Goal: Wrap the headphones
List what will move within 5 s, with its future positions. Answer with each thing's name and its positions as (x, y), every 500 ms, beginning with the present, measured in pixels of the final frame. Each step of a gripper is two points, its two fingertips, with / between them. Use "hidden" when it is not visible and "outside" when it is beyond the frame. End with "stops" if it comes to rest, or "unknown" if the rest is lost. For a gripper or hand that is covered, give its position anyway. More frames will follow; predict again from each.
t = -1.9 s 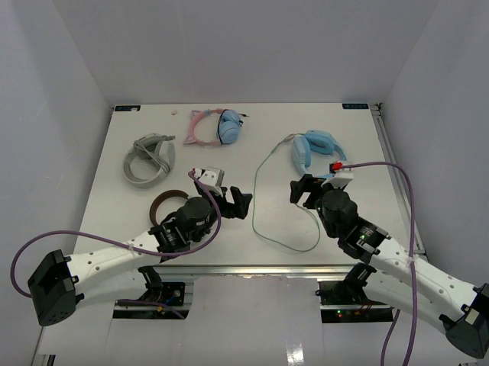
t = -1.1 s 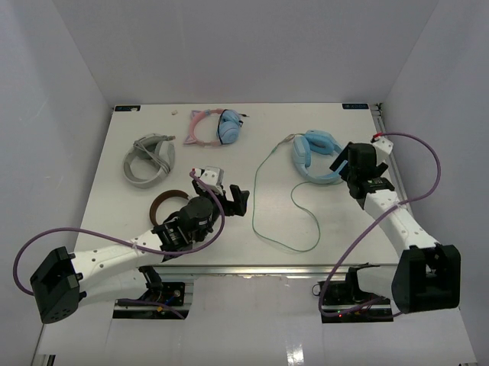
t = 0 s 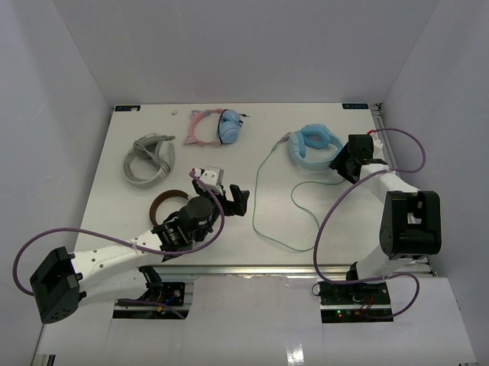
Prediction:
light blue headphones: (315, 148) (314, 152) (314, 153) (313, 151) (308, 152) (287, 158) (276, 164) (268, 163) (261, 150) (275, 163) (283, 171)
green headphone cable: (285, 201) (285, 201) (285, 201) (285, 201) (284, 201) (278, 207) (275, 211) (275, 217) (280, 224) (283, 229) (284, 230)
robot's left gripper: (224, 186)/(248, 191) (224, 186)/(249, 192) (227, 188)/(251, 195) (233, 191)/(256, 199) (253, 194)/(273, 208) (290, 172)/(303, 187) (288, 191)/(298, 205) (292, 202)/(293, 204) (284, 175)/(286, 177) (287, 176)/(287, 178) (296, 185)/(296, 186)
robot's right gripper: (334, 168)/(348, 178) (336, 158)/(350, 170) (332, 160)/(345, 171) (333, 157)/(343, 164) (332, 164)/(333, 165) (311, 171)/(312, 171) (305, 177)/(305, 177) (293, 168)/(308, 173) (304, 152)/(320, 153) (291, 180)/(303, 161) (291, 174)/(304, 150)

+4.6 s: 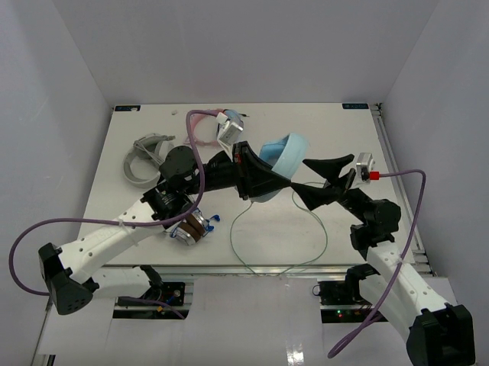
light blue headphones: (278, 165) (284, 172) (289, 178) (286, 173) (284, 169) (277, 162) (278, 187) (270, 196) (270, 198) (271, 199) (271, 201)
robot's left gripper: (290, 179)/(291, 181) (296, 186)/(296, 188) (294, 195)/(293, 197) (294, 199)/(293, 201) (293, 187)/(286, 208) (247, 146)/(271, 158) (235, 154)/(256, 166) (245, 169)/(260, 183) (246, 169)/(256, 178) (246, 171)/(253, 178) (246, 175)/(252, 181)
robot's right gripper: (292, 182)/(303, 160) (289, 173)/(303, 150) (287, 168)/(302, 147) (282, 170)/(295, 149) (282, 167)/(289, 159) (284, 155)/(295, 152) (288, 189)/(299, 187) (280, 197)/(290, 194) (278, 200)/(288, 197) stops

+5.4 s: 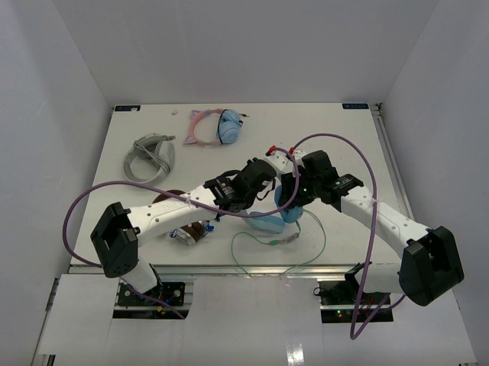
light blue headphones: (271, 201) (262, 208) (243, 173) (239, 148) (238, 139) (236, 134) (233, 125) (224, 126) (219, 129) (229, 184) (243, 219)
green headphone cable: (287, 236) (281, 237) (288, 230) (290, 213) (292, 207) (295, 205) (299, 199) (300, 197) (299, 197) (298, 213) (291, 207)
robot's left gripper: (246, 176)/(251, 180) (238, 180)/(244, 184) (211, 164)/(217, 165) (199, 133)/(207, 133) (196, 129)/(204, 129) (196, 124)/(204, 123) (191, 113)/(199, 112) (182, 113)/(188, 111) (178, 116)/(185, 115) (189, 137)/(195, 138) (240, 192)/(242, 197)
robot's right gripper: (278, 203)/(288, 200) (275, 185)/(296, 178) (277, 175)/(298, 163) (274, 193)/(290, 175) (268, 195)/(281, 174) (266, 193)/(277, 171) (256, 198)/(264, 178) (252, 210)/(257, 197) (252, 212)/(253, 209) (253, 208)/(253, 208) (250, 187)/(250, 187)

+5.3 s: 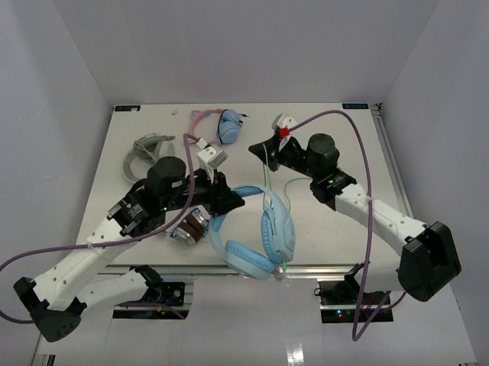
light blue headphones: (254, 232) (250, 214) (241, 199) (238, 186) (234, 173) (230, 165) (227, 154) (226, 145) (224, 143) (229, 162) (248, 192)
green headphone cable: (283, 193) (284, 189) (282, 187) (276, 183) (271, 181) (270, 185) (267, 191) (263, 193) (260, 191) (257, 190) (252, 199)
robot's left gripper: (241, 197)/(245, 201) (219, 193)/(225, 196) (204, 180)/(211, 182) (204, 175)/(211, 175) (196, 168)/(203, 167) (190, 164)/(197, 162) (187, 159)/(193, 155) (188, 156)/(194, 152) (184, 155)/(190, 150) (192, 167)/(198, 164) (216, 182)/(222, 182)
robot's right gripper: (249, 148)/(249, 148) (257, 154)/(257, 154) (248, 169)/(248, 169) (236, 189)/(236, 189) (231, 199)/(231, 199) (229, 209)/(229, 208) (230, 222)/(230, 222) (229, 227)/(229, 227) (230, 225)/(230, 225) (242, 209)/(242, 209) (245, 195)/(245, 195)

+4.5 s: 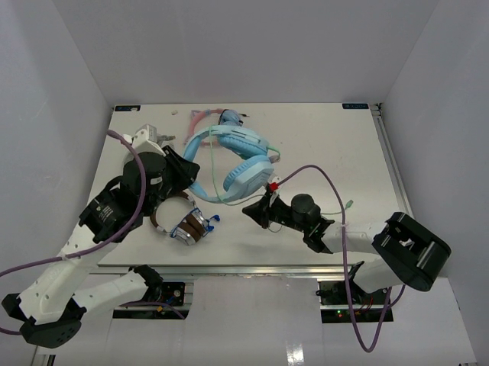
light blue headphones: (229, 164) (249, 194) (250, 216) (247, 224) (239, 209) (231, 194) (225, 180) (220, 169) (218, 161) (220, 152) (221, 148)
green headphone cable: (257, 191) (252, 200) (256, 201) (256, 199) (250, 190) (244, 182) (236, 180) (230, 177) (228, 173) (226, 170) (223, 165)
robot's left gripper: (192, 167)/(198, 164) (216, 182)/(222, 182) (229, 196)/(233, 199) (234, 203)/(239, 206) (211, 202)/(217, 205) (198, 187)/(204, 189) (190, 168)/(197, 168) (183, 166)/(190, 165) (181, 165)/(187, 164) (185, 163)/(191, 160) (183, 162)/(189, 159)
robot's right gripper: (242, 209)/(242, 209) (245, 195)/(245, 195) (251, 182)/(252, 182) (263, 154)/(263, 154) (269, 148)/(269, 148) (265, 158)/(265, 158) (247, 179)/(247, 179) (228, 197)/(228, 197) (221, 208)/(221, 208) (223, 217)/(223, 215) (224, 214)/(224, 213)

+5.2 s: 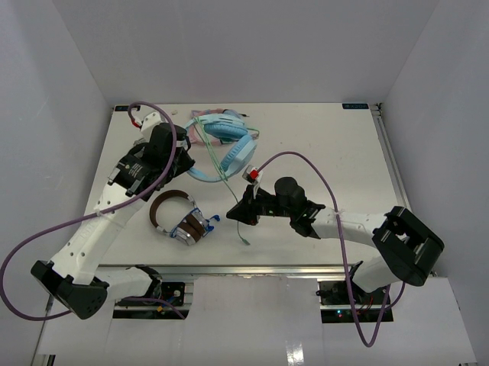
light blue headphones: (221, 147) (220, 144) (222, 144) (222, 143) (222, 145) (209, 146) (216, 154) (253, 180) (255, 200) (243, 196) (241, 194)
green headphone cable: (222, 162) (220, 158) (220, 157) (219, 156) (219, 157) (212, 160) (219, 167) (249, 184) (252, 200) (243, 195) (242, 191)
robot's left gripper: (183, 161)/(189, 157) (182, 160)/(189, 157) (187, 162)/(193, 157) (188, 162)/(194, 157) (190, 162)/(195, 158) (171, 161)/(177, 157) (176, 164)/(183, 161) (221, 178)/(227, 178) (237, 190)/(241, 193) (220, 172)/(224, 176) (227, 167)/(229, 173)
robot's right gripper: (226, 215)/(226, 214) (227, 215)/(228, 213) (225, 217)/(225, 216) (223, 217)/(224, 216) (223, 216)/(223, 216) (252, 209)/(252, 209) (256, 217)/(256, 217) (255, 212)/(255, 212) (262, 204)/(262, 204) (262, 194)/(262, 194) (260, 191)/(260, 191)

